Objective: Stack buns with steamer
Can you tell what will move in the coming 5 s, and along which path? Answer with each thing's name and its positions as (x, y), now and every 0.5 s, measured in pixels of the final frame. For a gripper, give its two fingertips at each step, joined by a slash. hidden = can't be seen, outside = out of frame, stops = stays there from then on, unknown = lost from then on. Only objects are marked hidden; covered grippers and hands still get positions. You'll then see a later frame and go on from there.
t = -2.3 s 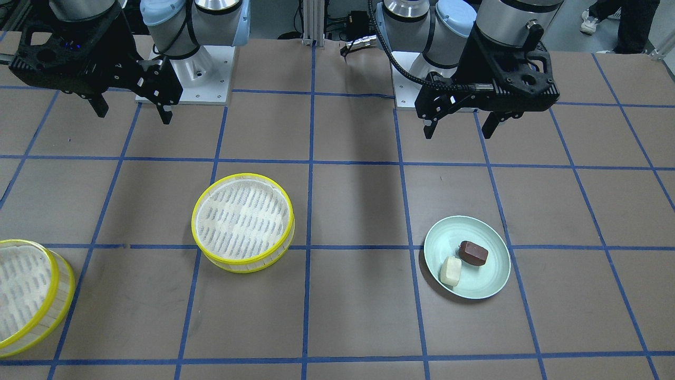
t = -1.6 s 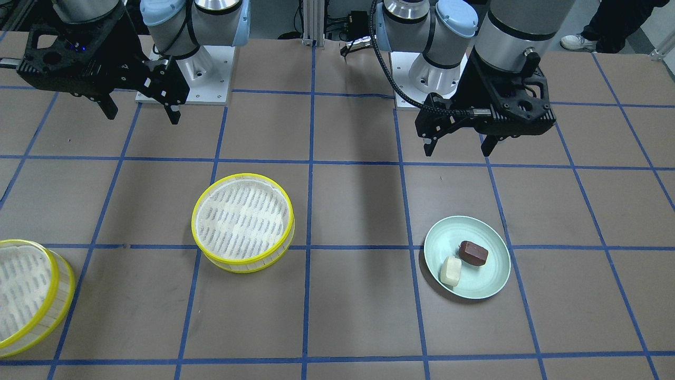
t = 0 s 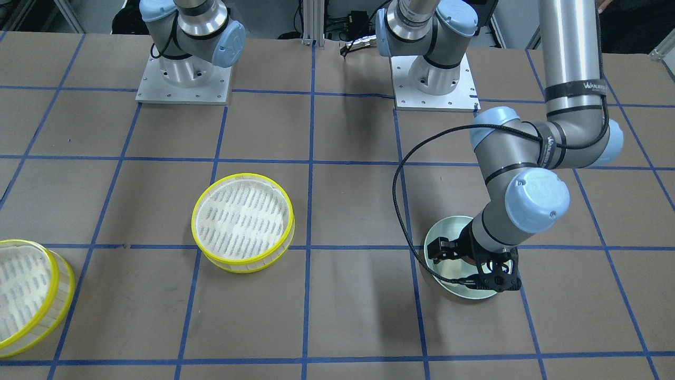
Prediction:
white bun: (450, 271) (432, 267) (414, 262) (396, 257) (335, 241) (269, 223) (246, 218) (250, 222) (253, 225) hidden hidden
yellow steamer tier with cloth liner: (18, 297) (19, 288) (21, 279) (22, 270) (16, 248) (9, 224) (22, 212) (47, 210) (74, 207) (123, 202) (172, 198)
robot's left gripper: (474, 266)/(436, 266) (462, 275)/(442, 275) (453, 275)/(450, 276) (404, 259)/(401, 260) (306, 233)/(303, 234) (251, 225)/(248, 226) (256, 220)/(239, 225) (267, 213)/(230, 225) (275, 216)/(237, 228) (321, 226)/(281, 235) (423, 230)/(382, 236)
robot's right gripper: outside outside outside outside outside outside outside outside (13, 213)/(8, 214) (37, 210)/(33, 211) (107, 192)/(103, 192)

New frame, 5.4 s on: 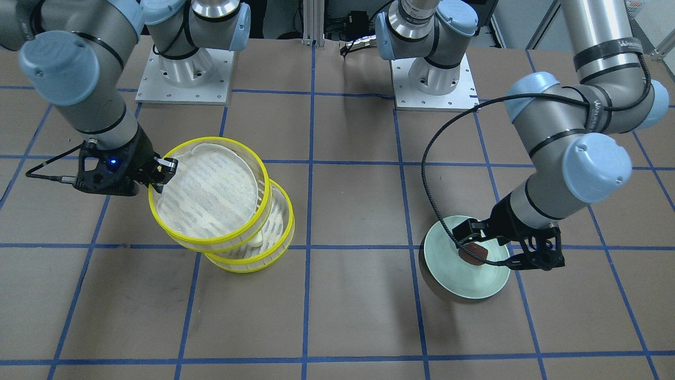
brown bun: (472, 252) (472, 252) (473, 253) (474, 253) (474, 247) (471, 234) (449, 219) (400, 207) (352, 196) (317, 194) (286, 195)
yellow steamer tier with cloth liner: (210, 194) (225, 196) (233, 200) (236, 204) (238, 207) (238, 210) stops
robot's left gripper: (493, 241)/(455, 244) (505, 258)/(469, 260) (494, 259)/(463, 261) (477, 254)/(459, 255) (474, 252)/(469, 252) (464, 230)/(458, 230) (456, 217)/(452, 217) (424, 208)/(419, 209) (359, 194)/(354, 195) (300, 187)/(295, 188) (269, 195)/(264, 196)
robot's right gripper: (159, 188)/(155, 187) (182, 191)/(178, 191) (190, 192)/(186, 192) (190, 201)/(186, 200) (191, 203)/(187, 203) (191, 206)/(187, 205) (191, 208)/(187, 208) (192, 209)/(189, 209) (195, 209)/(185, 209) (192, 206)/(152, 205) (162, 148)/(105, 145)

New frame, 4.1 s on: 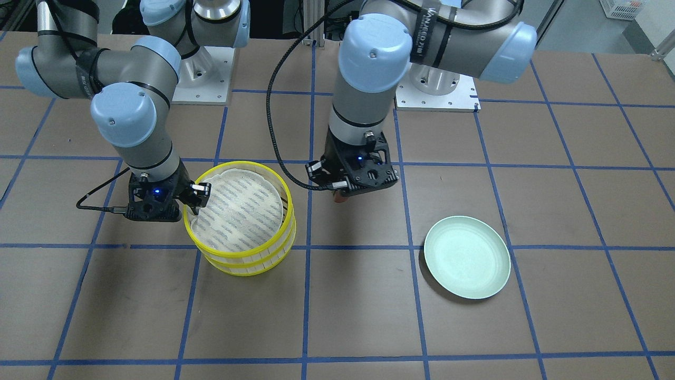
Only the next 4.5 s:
brown bun: (342, 193) (311, 194) (279, 195) (258, 201) (240, 208) (233, 212) (236, 211) stops
robot's left gripper: (344, 192)/(339, 193) (291, 188)/(287, 190) (268, 195)/(259, 198) (280, 189)/(242, 202) (283, 188)/(243, 201) (354, 200)/(310, 209) (461, 188)/(414, 193) (497, 138)/(446, 143) (491, 125)/(439, 128) (486, 128)/(433, 130)
robot's right gripper: (197, 210)/(180, 209) (187, 197)/(140, 196) (159, 136)/(100, 134) (158, 120)/(99, 117) (160, 119)/(101, 116) (162, 119)/(103, 117) (161, 120)/(102, 117) (158, 120)/(100, 114) stops

